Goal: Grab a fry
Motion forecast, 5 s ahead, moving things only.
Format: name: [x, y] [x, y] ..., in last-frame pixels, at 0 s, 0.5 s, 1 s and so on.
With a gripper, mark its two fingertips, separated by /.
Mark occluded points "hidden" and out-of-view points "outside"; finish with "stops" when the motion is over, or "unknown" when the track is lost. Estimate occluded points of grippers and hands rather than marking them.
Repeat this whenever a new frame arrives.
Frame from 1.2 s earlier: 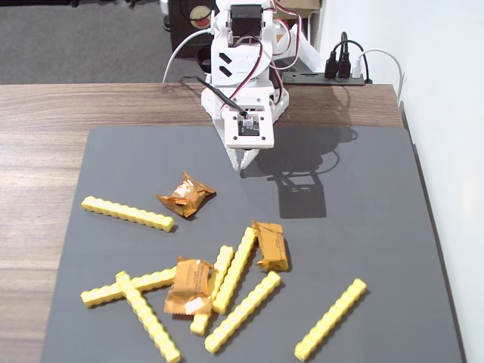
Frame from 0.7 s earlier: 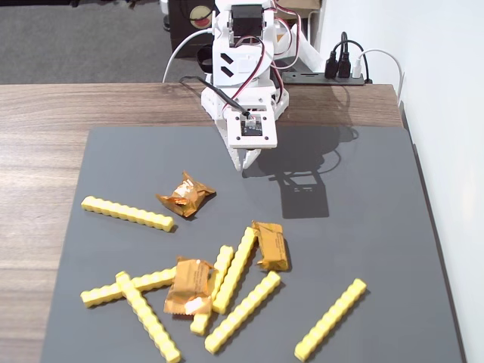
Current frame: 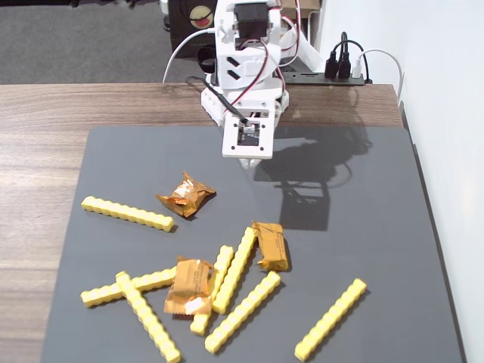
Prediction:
yellow crinkle fry: [330, 319] [330, 319] [330, 319] [330, 319] [330, 319] [330, 319] [330, 319] [327, 317] [322, 308] [302, 274] [262, 219]
gripper: [247, 167]/[247, 167] [274, 179]/[274, 179] [302, 215]/[302, 216] [346, 245]/[346, 245] [355, 266]/[387, 279] [339, 282]/[372, 296] [341, 289]/[370, 301] [343, 291]/[360, 298] [341, 286]/[346, 289] [325, 250]/[330, 252] [263, 191]/[269, 192]

